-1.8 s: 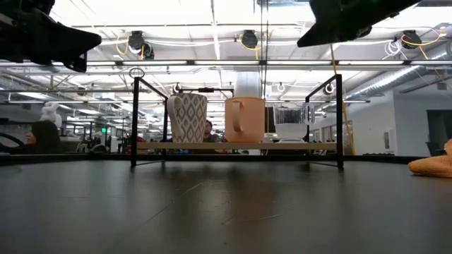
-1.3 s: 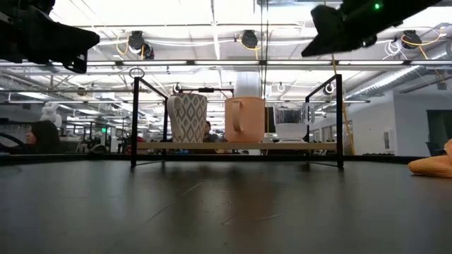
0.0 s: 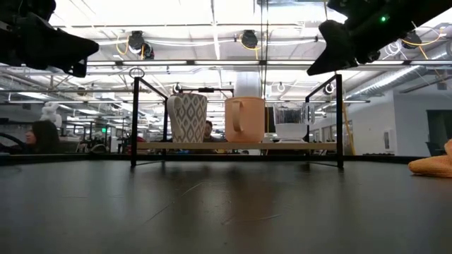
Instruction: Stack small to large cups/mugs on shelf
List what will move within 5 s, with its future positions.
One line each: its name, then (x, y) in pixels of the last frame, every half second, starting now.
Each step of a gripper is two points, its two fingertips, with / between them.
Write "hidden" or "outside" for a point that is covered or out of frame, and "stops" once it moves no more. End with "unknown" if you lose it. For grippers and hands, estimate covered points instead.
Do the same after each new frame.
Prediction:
right gripper: (307, 71)/(309, 74) (317, 94)/(319, 96) (318, 104)/(320, 107) (315, 109)/(317, 111) (309, 108)/(310, 110) (307, 107)/(309, 110) (307, 106)/(308, 109) (302, 92)/(303, 95) (284, 60)/(285, 63) (254, 59)/(256, 62) (231, 78)/(232, 80)

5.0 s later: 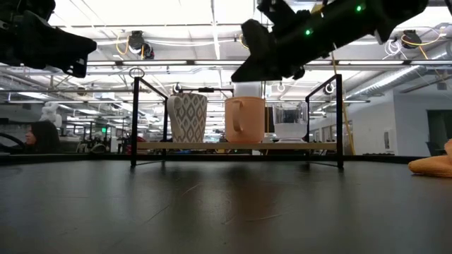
left gripper: (96, 44)/(95, 47) (95, 45)/(95, 49) (95, 48)/(94, 52) (95, 49)/(94, 52) (95, 51)/(94, 55) (95, 52)/(94, 55) (93, 51)/(92, 54) (93, 52)/(92, 55) (92, 53)/(91, 56) (89, 41)/(89, 45) (90, 26)/(89, 31)
right gripper: (231, 78)/(232, 80) (225, 87)/(227, 90) (222, 90)/(224, 94) (227, 97)/(228, 101) (233, 99)/(235, 101) (225, 88)/(227, 91) (226, 96)/(227, 99) (234, 104)/(237, 108) (231, 80)/(234, 83) (256, 47)/(258, 50) (297, 35)/(299, 39)

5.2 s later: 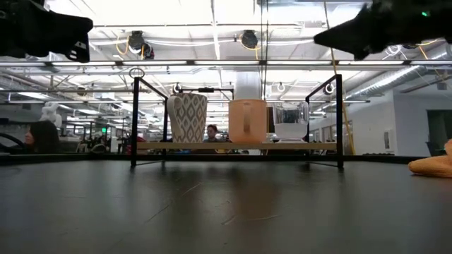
left gripper: (92, 21)/(91, 26) (107, 38)/(107, 42) (114, 49)/(114, 53) (120, 58)/(119, 60) (120, 52)/(119, 55) (118, 56)/(118, 60) (116, 61)/(116, 64) (111, 54)/(110, 58) (104, 45)/(104, 49) stops
right gripper: (314, 38)/(314, 42) (332, 41)/(333, 44) (326, 43)/(327, 46) (325, 38)/(325, 41) (334, 28)/(334, 32) (340, 52)/(341, 55) (348, 52)/(349, 56) (353, 47)/(354, 51) (357, 43)/(357, 47) (358, 40)/(358, 44) (358, 38)/(358, 42)

